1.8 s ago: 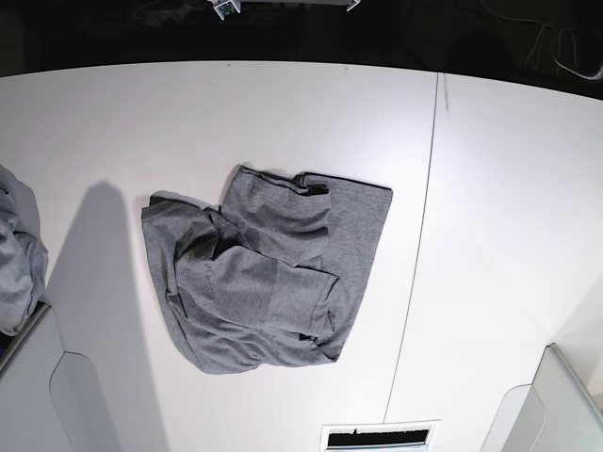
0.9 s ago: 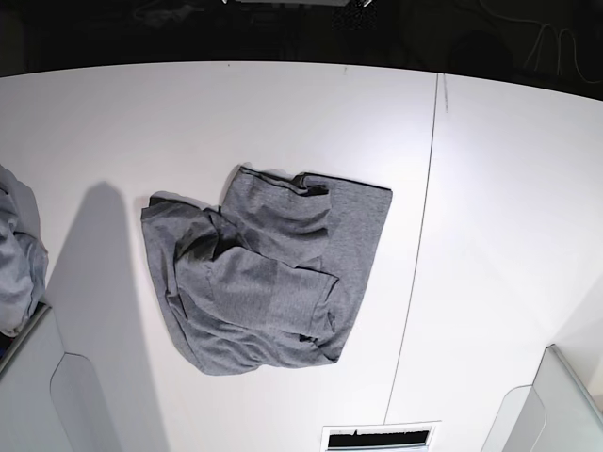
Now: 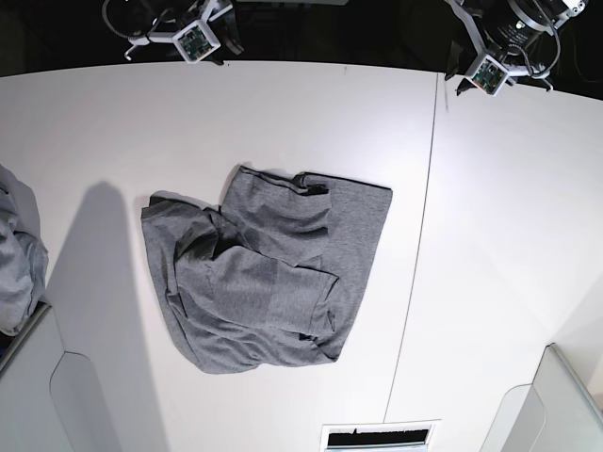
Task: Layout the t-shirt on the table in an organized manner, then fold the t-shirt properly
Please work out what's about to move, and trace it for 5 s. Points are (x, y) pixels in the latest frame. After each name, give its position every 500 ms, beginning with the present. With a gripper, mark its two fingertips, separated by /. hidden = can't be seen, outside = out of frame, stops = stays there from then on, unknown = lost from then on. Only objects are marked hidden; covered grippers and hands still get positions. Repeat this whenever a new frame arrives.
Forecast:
grey t-shirt: (267, 268) (267, 268) (266, 268) (266, 269) (281, 275) (310, 280) (300, 256) (314, 259) (345, 279) (375, 299) (383, 304)
robot's left gripper: (446, 83)/(433, 73) (462, 188)/(433, 167) (397, 243)/(373, 225) (377, 244)/(353, 230) (368, 238)/(367, 237) (435, 336)/(434, 335) (469, 343)/(468, 343) (506, 390)/(504, 390) outside outside (480, 440)/(478, 439)
robot's right gripper: (244, 53)/(228, 63) (167, 191)/(134, 198) (175, 239)/(145, 238) (212, 268)/(182, 267) (209, 284)/(208, 284) (194, 275)/(194, 275) (110, 225)/(110, 225) (37, 244)/(36, 244) (58, 253)/(57, 253) (247, 234)/(224, 232) (326, 255)/(298, 258)

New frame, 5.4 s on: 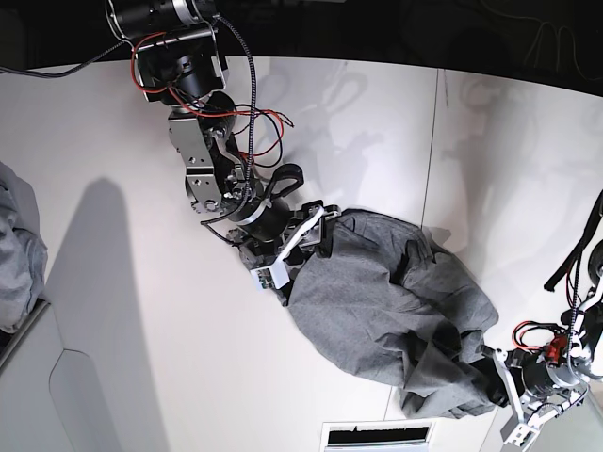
grey t-shirt: (383, 305) (390, 309) (387, 307) (371, 289) (375, 271) (379, 253) (381, 240) (381, 232) stops
robot's left gripper: (485, 407)/(481, 405) (480, 375)/(476, 373) (529, 418)/(526, 417) (525, 431)/(521, 429) (513, 441)/(512, 439) (553, 444)/(551, 443) (548, 391)/(545, 389) (547, 365)/(526, 354) (555, 309)/(532, 300) (441, 222)/(419, 210) (413, 219)/(390, 212)
robot's right gripper: (333, 267)/(306, 271) (346, 250)/(345, 250) (277, 282)/(276, 282) (106, 276)/(106, 276) (58, 268)/(57, 268) (246, 235)/(246, 235) (408, 95)/(386, 132) (283, 242)/(247, 256) (230, 241)/(199, 245) (255, 257)/(229, 257) (276, 250)/(249, 253)

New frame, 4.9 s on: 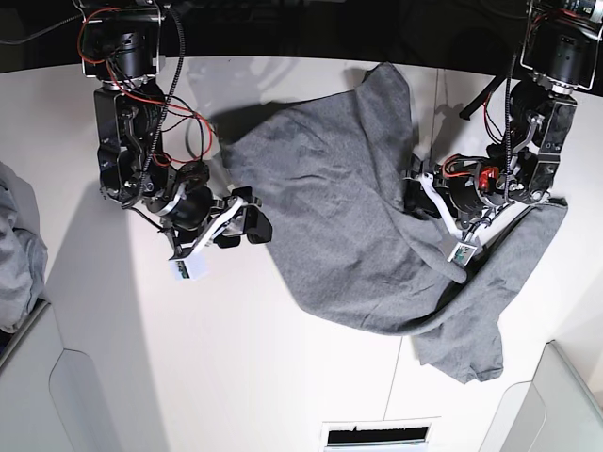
grey t-shirt: (384, 231) (384, 232) (384, 231) (384, 231) (402, 241) (430, 257) (459, 274) (468, 276) (463, 274) (445, 270) (389, 277)
robot's left gripper: (419, 216)/(396, 208) (416, 250)/(394, 245) (414, 254)/(391, 248) (404, 247)/(380, 239) (399, 245)/(397, 244) (458, 298)/(456, 297) (543, 389)/(541, 387) (548, 393)/(546, 392) (526, 383)/(525, 381) (552, 372)/(550, 371) (554, 358)/(552, 357)
robot's right gripper: (269, 250)/(242, 252) (278, 247)/(251, 250) (278, 247)/(251, 250) (279, 245)/(252, 247) (279, 244)/(252, 247) (277, 246)/(250, 248) (259, 263)/(233, 262) (327, 256)/(299, 264) (403, 271)/(372, 292) (350, 301)/(348, 302) (279, 391)/(277, 392)

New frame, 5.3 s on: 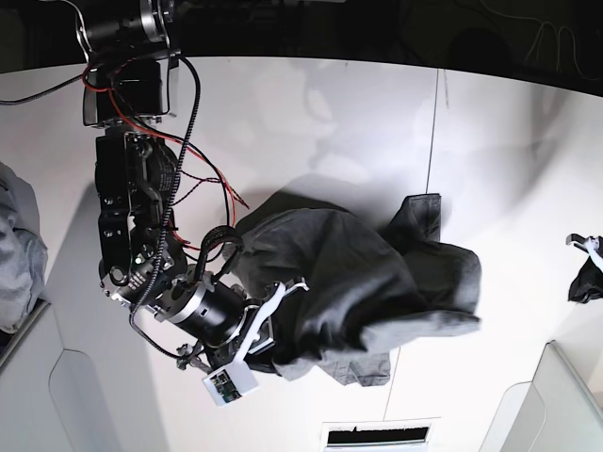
grey t-shirt: (356, 281) (334, 280) (313, 279) (300, 279) (300, 279) (299, 282) (296, 291) (281, 274) (270, 235) (270, 218) (269, 215)
robot's left gripper: (558, 310)/(557, 310) (550, 272)/(536, 265) (465, 237)/(451, 228) (431, 233)/(411, 221) (404, 234)/(384, 225) (370, 241)/(369, 240) (442, 289)/(442, 288) (502, 289)/(502, 289) (424, 149)/(424, 148) (452, 211)/(432, 179) (437, 253)/(414, 239)
robot's right gripper: (293, 389)/(291, 389) (285, 349)/(253, 358) (206, 351)/(170, 347) (176, 329)/(140, 324) (163, 274)/(132, 266) (202, 264)/(201, 264) (130, 312)/(129, 312) (89, 284)/(88, 284) (91, 223)/(90, 223) (105, 269)/(79, 269) (228, 233)/(228, 233)

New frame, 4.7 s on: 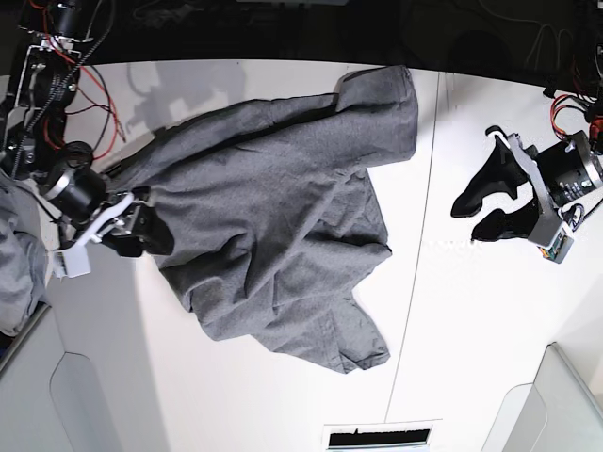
grey t-shirt: (269, 215) (269, 214) (269, 214) (268, 213) (266, 213) (271, 228) (263, 233) (253, 227) (250, 223) (250, 222) (261, 220)
robot's left gripper: (468, 234)/(445, 210) (410, 257)/(388, 244) (400, 261)/(384, 251) (411, 286)/(410, 285) (393, 270)/(371, 249) (377, 280)/(376, 279) (420, 358)/(419, 357) (404, 258)/(389, 223) (418, 291)/(394, 269) (398, 271)/(375, 257) (417, 287)/(415, 286)
robot's right gripper: (161, 260)/(136, 260) (247, 204)/(247, 204) (234, 182)/(234, 182) (214, 178)/(214, 178) (215, 178)/(215, 178) (212, 177)/(212, 177) (161, 172)/(161, 172) (122, 171)/(122, 171) (129, 171)/(129, 171) (144, 171)/(144, 171) (144, 170)/(144, 170)

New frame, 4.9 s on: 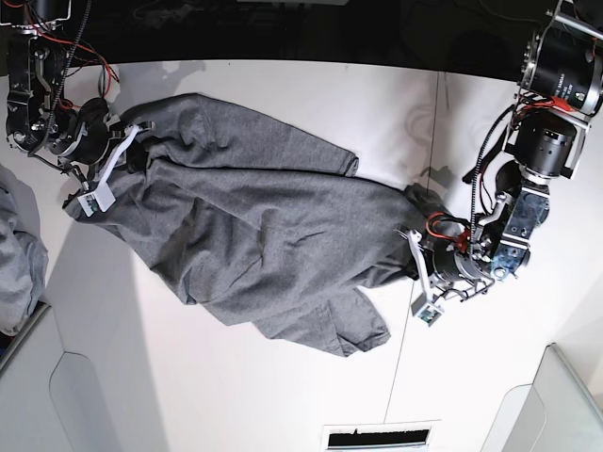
grey t-shirt: (253, 221) (284, 213) (314, 199) (353, 201) (352, 200) (351, 199) (349, 204) (347, 218) (347, 230) (347, 243) (352, 241)
robot's left gripper: (397, 272)/(395, 272) (479, 282)/(478, 281) (567, 308)/(566, 307) (534, 306)/(533, 305) (521, 305)/(520, 304) (516, 296)/(515, 295) (515, 296)/(514, 295) (558, 378)/(557, 377) (562, 296)/(561, 295) (537, 247)/(527, 240) (528, 300)/(516, 288)
robot's right gripper: (146, 171)/(146, 171) (130, 167)/(130, 167) (85, 166)/(85, 167) (124, 175)/(124, 175) (203, 205)/(189, 208) (205, 235)/(176, 235) (205, 237)/(202, 237) (191, 359)/(189, 359) (191, 281)/(190, 281) (207, 184)/(206, 184) (203, 250)/(179, 257)

